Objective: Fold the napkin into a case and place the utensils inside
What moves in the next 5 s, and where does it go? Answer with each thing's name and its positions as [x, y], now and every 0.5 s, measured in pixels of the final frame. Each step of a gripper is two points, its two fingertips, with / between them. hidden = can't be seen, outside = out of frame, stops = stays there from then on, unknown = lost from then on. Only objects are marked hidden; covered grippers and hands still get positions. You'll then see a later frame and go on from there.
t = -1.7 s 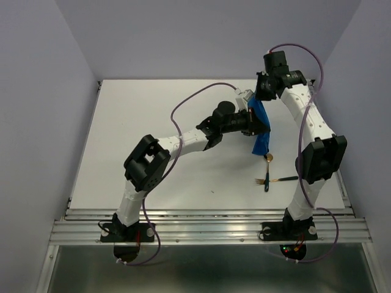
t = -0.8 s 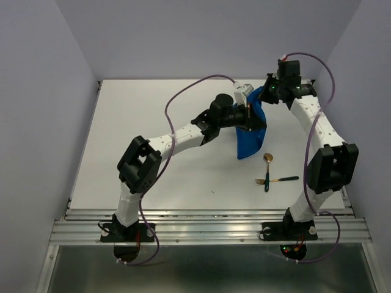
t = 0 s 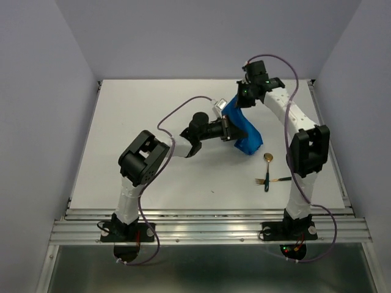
blue cloth napkin: [243, 126] [253, 122] [262, 116] [265, 114] [249, 132] [240, 140] [232, 148] [228, 148] [225, 144] [222, 142] [219, 141]
robot's left gripper: [249, 135]/[249, 135] [236, 136]/[236, 136] [281, 123]/[281, 123] [270, 124]/[270, 124] [244, 139]/[244, 139] [231, 153]/[231, 153] [223, 163]/[223, 163] [219, 169]/[220, 169] [211, 183]/[215, 178] [203, 151]/[209, 151] [182, 146]/[188, 145]
robot's right gripper: [236, 106]/[236, 106] [222, 114]/[222, 114] [283, 92]/[283, 92] [266, 94]/[266, 94] [233, 112]/[233, 112] [220, 123]/[220, 123] [210, 134]/[210, 134] [207, 139]/[207, 139] [202, 130]/[202, 130] [188, 133]/[197, 131] [183, 136]/[190, 134]

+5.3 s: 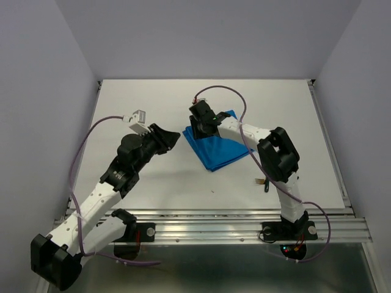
robot's left gripper: [174, 134]/[178, 133] [182, 118]/[185, 116] [187, 128]/[190, 126] [186, 133]/[191, 131] [189, 132]/[189, 132] [190, 131]/[190, 131] [192, 128]/[192, 128] [192, 128]/[192, 128] [193, 128]/[193, 128] [193, 128]/[193, 128] [188, 143]/[188, 143]
robot's right gripper: [197, 135]/[204, 133] [228, 127]/[235, 127] [229, 139]/[236, 140] [229, 139]/[236, 140] [228, 140]/[235, 141] [212, 157]/[220, 155] [206, 165]/[214, 162] [207, 166]/[217, 162] [212, 164]/[214, 163] [216, 162]/[216, 162] [213, 168]/[220, 166]

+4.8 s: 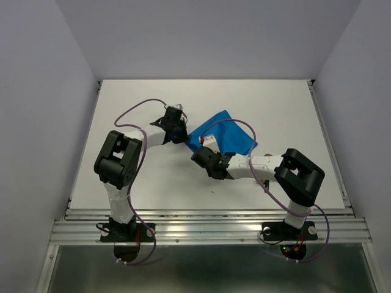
robot's left gripper: [189, 139]/[189, 139] [184, 143]/[191, 141] [157, 129]/[164, 126] [145, 131]/[151, 127] [147, 131]/[152, 128] [148, 130]/[153, 127] [149, 130]/[154, 127] [161, 126]/[162, 126] [190, 131]/[190, 131] [188, 139]/[188, 139] [186, 137]/[186, 137]
robot's right gripper: [214, 167]/[218, 165] [212, 164]/[219, 162] [190, 151]/[199, 147] [182, 146]/[190, 141] [185, 144]/[190, 141] [189, 140]/[189, 140] [187, 135]/[188, 135] [184, 126]/[193, 123] [211, 150]/[211, 150] [210, 164]/[210, 164] [214, 154]/[214, 154]

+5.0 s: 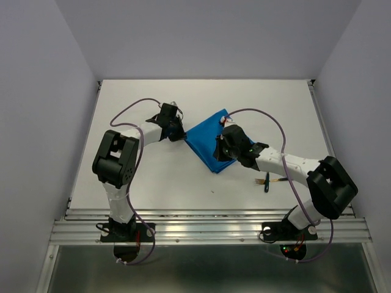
robot's right gripper: [214, 154]/[214, 154] [217, 167]/[217, 167] [215, 157]/[215, 157] [212, 166]/[212, 166] [219, 148]/[219, 148] [216, 120]/[216, 120] [202, 126]/[202, 126] [205, 125]/[205, 125] [217, 119]/[217, 119] [226, 116]/[226, 116] [229, 118]/[229, 118]

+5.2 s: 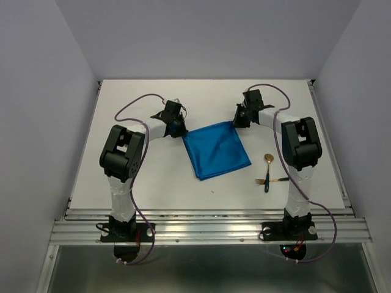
robot's left gripper: [185, 134]/[185, 134] [183, 129]/[183, 129] [191, 157]/[191, 157] [191, 163]/[191, 163] [185, 175]/[200, 177] [183, 179]/[192, 181] [185, 177]/[199, 180] [185, 176]/[195, 177] [189, 175]/[191, 175] [185, 175]/[192, 176] [184, 161]/[190, 161]
robot's right gripper: [233, 126]/[233, 126] [238, 116]/[238, 116] [234, 136]/[234, 136] [230, 142]/[230, 142] [231, 147]/[231, 147] [231, 147]/[231, 147] [231, 147]/[231, 147] [230, 147]/[230, 147] [230, 148]/[230, 148] [229, 148]/[229, 148] [229, 152]/[232, 152]

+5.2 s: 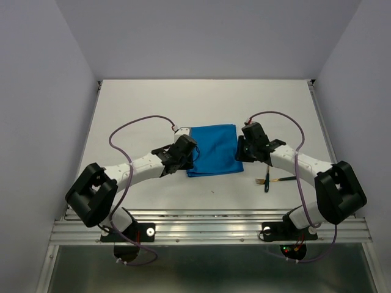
blue cloth napkin: [213, 150] [213, 150] [212, 150] [211, 155] [210, 160] stops
robot's left gripper: [186, 163]/[190, 163] [194, 167]/[196, 167] [193, 160]/[193, 160] [193, 168]/[193, 168] [190, 177]/[190, 177] [201, 141]/[201, 141] [216, 138]/[216, 138] [222, 134]/[222, 134] [218, 140]/[218, 140] [217, 140]/[217, 140] [215, 140]/[215, 140]
robot's right gripper: [236, 157]/[240, 157] [240, 164]/[244, 165] [239, 160]/[240, 160] [238, 162]/[238, 162] [234, 173]/[234, 173] [241, 149]/[242, 149] [245, 140]/[249, 142] [239, 138]/[243, 139] [229, 137]/[236, 139] [226, 136]/[233, 138] [225, 136]/[230, 138]

